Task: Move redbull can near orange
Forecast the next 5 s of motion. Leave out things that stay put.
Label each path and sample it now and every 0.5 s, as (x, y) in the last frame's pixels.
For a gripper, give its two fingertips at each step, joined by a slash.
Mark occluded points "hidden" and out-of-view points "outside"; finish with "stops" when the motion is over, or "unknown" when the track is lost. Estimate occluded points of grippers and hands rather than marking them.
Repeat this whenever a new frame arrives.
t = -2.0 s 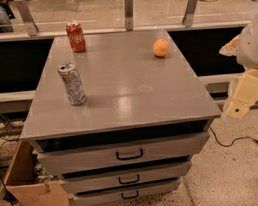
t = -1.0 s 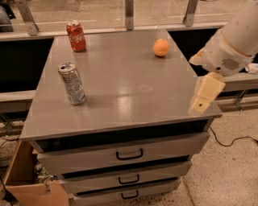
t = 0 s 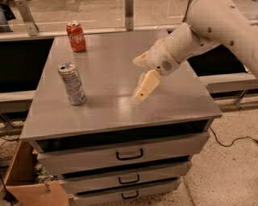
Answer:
silver Red Bull can: (72, 84) (72, 84) (72, 84) (72, 84) (71, 85) (74, 75) (81, 58) (82, 58) (87, 56) (101, 46) (112, 33)
robot gripper with yellow fingers: (135, 101)/(133, 61) (112, 103)/(113, 63) (94, 105)/(96, 64) (77, 104)/(81, 67) (60, 98)/(68, 74) (62, 83)/(67, 66) (70, 65)/(75, 48) (71, 65)/(75, 49) (77, 63)/(82, 47) (91, 53)/(95, 37) (102, 39)/(107, 24)

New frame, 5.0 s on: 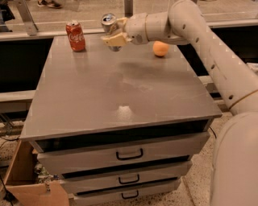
silver Red Bull can: (112, 33) (122, 27) (130, 23) (134, 24) (139, 25) (141, 27) (142, 30) (142, 33) (141, 38) stops
robot gripper with yellow fingers: (102, 39)/(107, 24) (112, 33)/(118, 19) (121, 29)/(127, 16) (124, 28)/(130, 17) (128, 29)/(135, 18) (131, 30)/(137, 20) (132, 32)/(138, 23) (132, 35)/(139, 25) (129, 39)/(140, 25) (134, 37)/(150, 17) (140, 36)/(161, 9)

